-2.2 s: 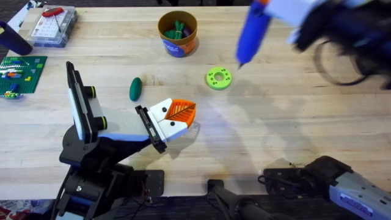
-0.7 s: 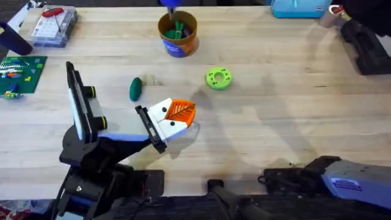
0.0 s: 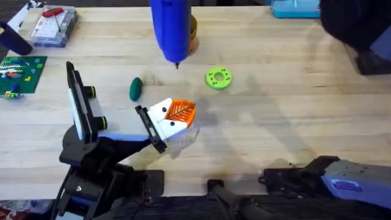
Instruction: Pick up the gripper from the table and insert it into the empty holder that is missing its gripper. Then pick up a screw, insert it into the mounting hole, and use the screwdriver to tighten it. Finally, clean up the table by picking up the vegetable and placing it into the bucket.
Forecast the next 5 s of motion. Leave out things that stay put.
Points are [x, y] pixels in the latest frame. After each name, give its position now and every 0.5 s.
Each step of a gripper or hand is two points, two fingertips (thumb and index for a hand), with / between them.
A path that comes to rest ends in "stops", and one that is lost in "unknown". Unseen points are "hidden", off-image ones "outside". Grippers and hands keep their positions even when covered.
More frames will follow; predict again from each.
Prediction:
blue electric screwdriver: [170, 9] [163, 21] [158, 31] [149, 40] [138, 48] [139, 51] [140, 54] stops
robot's right gripper: outside outside outside [125, 10]/[125, 9] [123, 42]/[122, 40] [125, 58]/[125, 56] stops

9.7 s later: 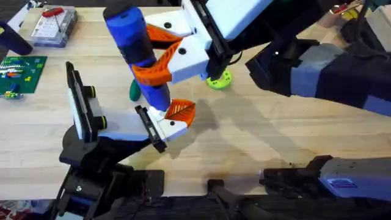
blue electric screwdriver: [139, 56] [133, 26] [153, 29] [220, 27] [249, 56] [261, 65] stops
robot's left gripper: [198, 107]/[198, 107] [198, 107]/[198, 107] [198, 107]/[198, 107] [198, 107]/[198, 107] [198, 107]/[198, 107] [198, 107]/[198, 107] [188, 93]/[208, 120] [162, 76]/[190, 92] [92, 56]/[133, 58] [96, 67]/[131, 68] [96, 67]/[131, 68]
robot's right gripper: [128, 61]/[128, 60] outside outside [207, 1]/[207, 1] [249, 51]/[249, 50] [253, 62]/[253, 62] [249, 68]/[261, 46] outside outside [257, 28]/[290, 21] [257, 28]/[290, 21]

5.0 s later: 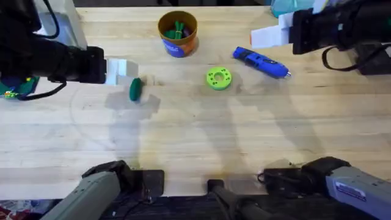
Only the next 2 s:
blue electric screwdriver: [261, 63] [261, 63] [261, 63] [260, 69] [250, 103]
human hand on the right: outside outside [260, 95]/[266, 86] [252, 80]/[263, 70] [240, 105]/[256, 98]

